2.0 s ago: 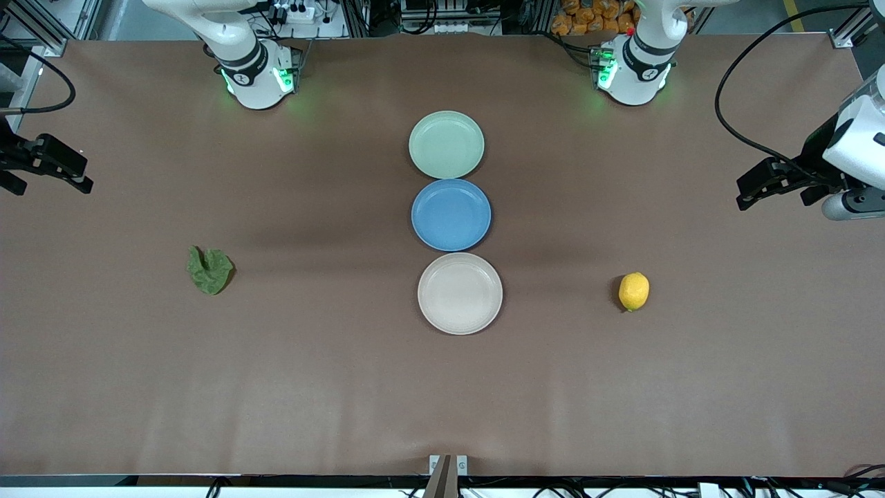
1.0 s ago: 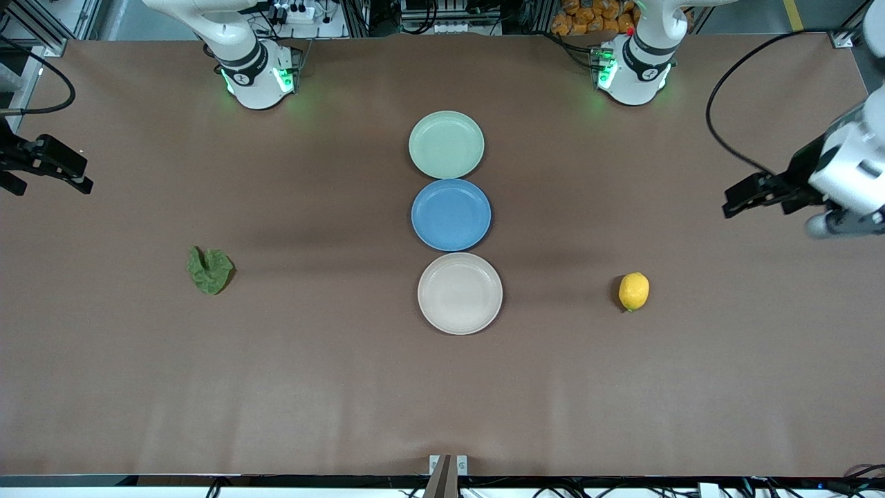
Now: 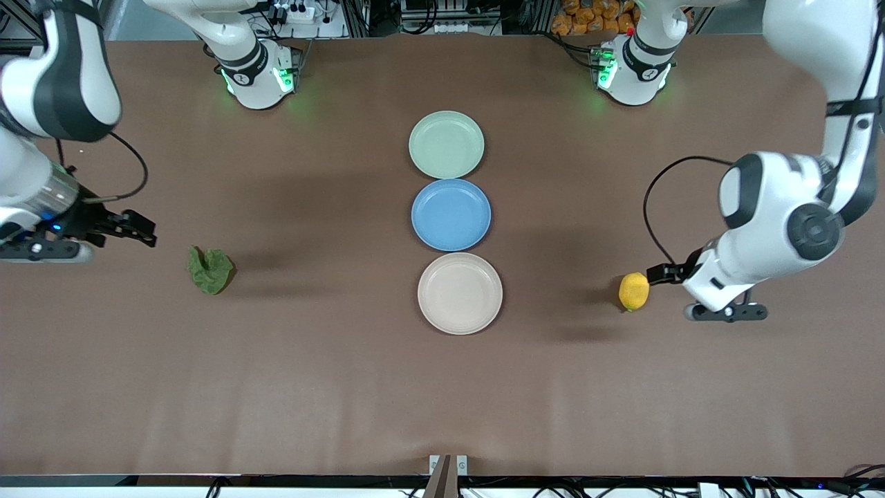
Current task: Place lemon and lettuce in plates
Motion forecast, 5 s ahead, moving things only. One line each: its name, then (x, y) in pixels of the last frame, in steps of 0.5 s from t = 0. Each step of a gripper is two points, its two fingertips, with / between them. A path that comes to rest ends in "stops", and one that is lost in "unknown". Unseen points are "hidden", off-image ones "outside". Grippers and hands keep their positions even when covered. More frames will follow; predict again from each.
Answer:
yellow lemon: (633, 290) (633, 290) (633, 290) (633, 290) (629, 291) (629, 299) (615, 308) (580, 308) (525, 288) (491, 289) (471, 287)
green lettuce leaf: (210, 270) (210, 270) (210, 270) (210, 270) (210, 271) (210, 273) (208, 270) (205, 263) (258, 246) (339, 215) (405, 164)
robot's left gripper: (652, 282)/(694, 282) (633, 296)/(672, 296) (623, 299)/(660, 298) (610, 296)/(646, 293) (613, 295)/(640, 293) (618, 304)/(644, 302) (608, 315)/(635, 315) (566, 309)/(595, 312) (511, 287)/(539, 289) (480, 292)/(506, 292) (457, 290)/(482, 289)
robot's right gripper: (106, 243)/(152, 243) (150, 265)/(191, 265) (176, 272)/(212, 273) (189, 274)/(223, 275) (192, 275)/(223, 276) (201, 279)/(212, 280) (208, 277)/(211, 278) (198, 269)/(202, 270) (252, 256)/(256, 257) (336, 220)/(340, 220) (399, 171)/(403, 172)

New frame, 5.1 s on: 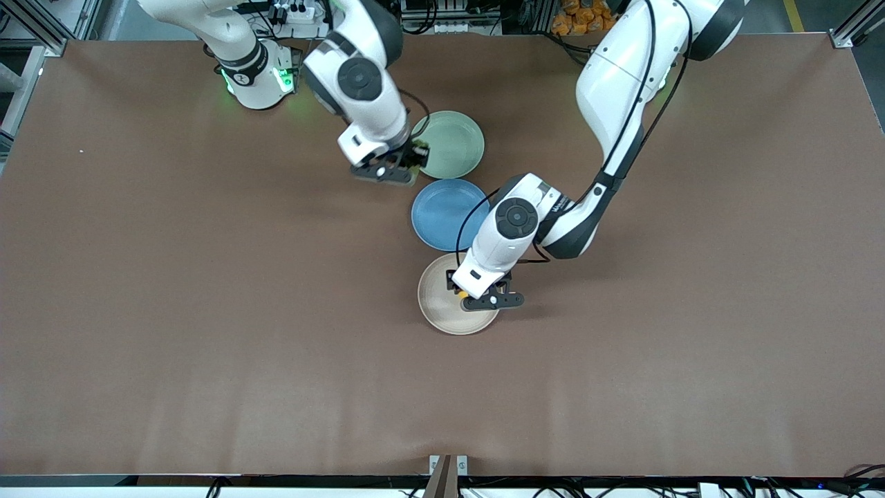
green lettuce leaf: (413, 158) (437, 138) (447, 143) (447, 147) (448, 151) (445, 151) stops
robot's left gripper: (456, 290)/(480, 288) (453, 288)/(477, 285) (453, 289)/(477, 286) (477, 308)/(518, 305) (576, 294)/(627, 291) (662, 255)/(722, 250) (746, 216)/(812, 204) (774, 212)/(831, 198) (778, 210)/(833, 195) (785, 207)/(844, 197) (783, 207)/(842, 197)
robot's right gripper: (404, 166)/(407, 167) (424, 136)/(428, 136) (435, 141)/(438, 141) (439, 152)/(442, 152) (427, 155)/(449, 156) (418, 149)/(452, 150) (392, 173)/(430, 175) (336, 217)/(376, 219) (268, 252)/(309, 255) (184, 274)/(229, 276) (99, 261)/(150, 261)

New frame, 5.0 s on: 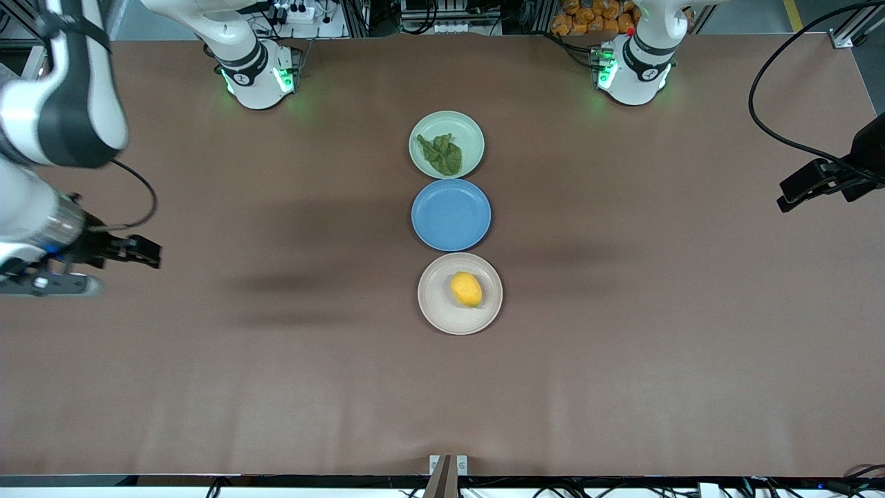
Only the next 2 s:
robot's left gripper: (783, 207)/(842, 197) (779, 212)/(838, 202) (774, 216)/(832, 207) (766, 215)/(825, 208) (764, 214)/(824, 209)
robot's right gripper: (105, 263)/(156, 263) (44, 225)/(101, 227) (14, 186)/(74, 191) (4, 181)/(64, 189) (4, 180)/(65, 188)

